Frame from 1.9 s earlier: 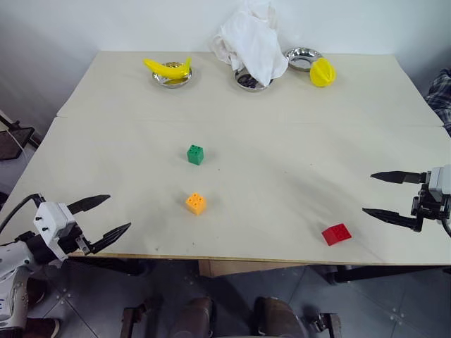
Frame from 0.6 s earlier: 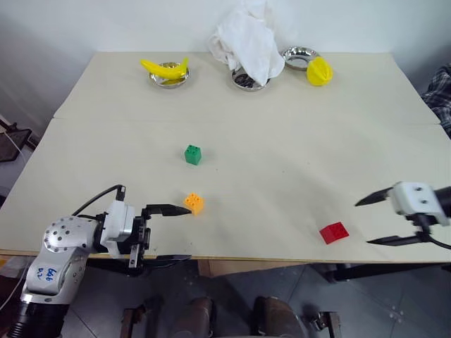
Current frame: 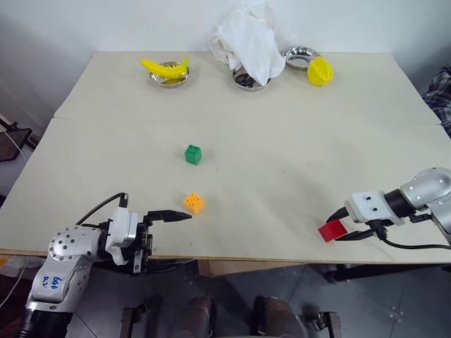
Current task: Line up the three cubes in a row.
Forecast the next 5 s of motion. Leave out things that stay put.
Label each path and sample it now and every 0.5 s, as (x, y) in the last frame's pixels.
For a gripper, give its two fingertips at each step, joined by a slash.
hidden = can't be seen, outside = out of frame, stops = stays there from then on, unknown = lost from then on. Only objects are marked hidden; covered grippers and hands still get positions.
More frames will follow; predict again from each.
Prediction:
red cube: (333, 230) (324, 198) (309, 197) (309, 196) (308, 196) (311, 197) (314, 197) stops
green cube: (193, 155) (190, 155) (187, 156) (186, 156) (186, 156) (190, 155) (192, 154) (191, 153) (192, 147) (266, 189) (265, 191)
left gripper: (192, 216)/(192, 260) (190, 211)/(194, 252) (189, 211)/(192, 251) (187, 209)/(191, 249) (116, 203)/(133, 228) (106, 201)/(125, 225) (168, 140)/(190, 154) (184, 147)/(202, 156) (189, 143)/(202, 151) (268, 180)/(273, 201) (266, 178)/(270, 201)
right gripper: (326, 222)/(335, 239) (323, 190)/(326, 207) (309, 191)/(311, 206) (308, 181)/(316, 211) (360, 179)/(358, 214) (357, 181)/(350, 215) (348, 180)/(341, 214) (340, 178)/(333, 214) (343, 180)/(335, 215) (376, 189)/(366, 223) (376, 194)/(368, 228)

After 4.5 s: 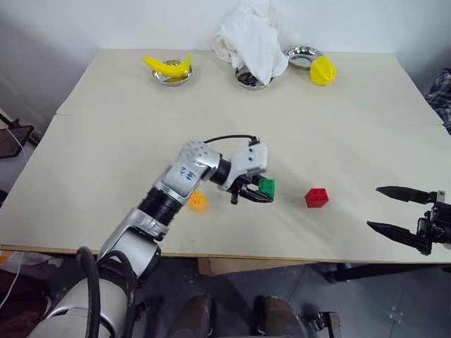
green cube: (266, 189) (265, 191) (264, 194) (262, 195) stops
orange cube: (197, 202) (196, 202) (196, 201) (194, 202) (193, 202) (191, 202) (190, 203) (199, 192) (224, 190) (217, 191) (213, 192)
left gripper: (268, 180)/(273, 201) (266, 178)/(270, 201) (264, 175)/(267, 201) (217, 174)/(223, 201) (120, 204)/(138, 228) (143, 202)/(163, 222) (186, 195)/(206, 211) (197, 188)/(205, 201) (223, 184)/(227, 199) (216, 184)/(219, 201) (211, 185)/(212, 204)
right gripper: (376, 189)/(366, 223) (376, 194)/(368, 228) (377, 200)/(371, 234) (364, 198)/(358, 233) (341, 191)/(337, 228) (339, 190)/(336, 227) (341, 191)/(339, 227) (347, 192)/(344, 227) (354, 195)/(350, 232) (353, 197)/(350, 235) (353, 199)/(349, 236)

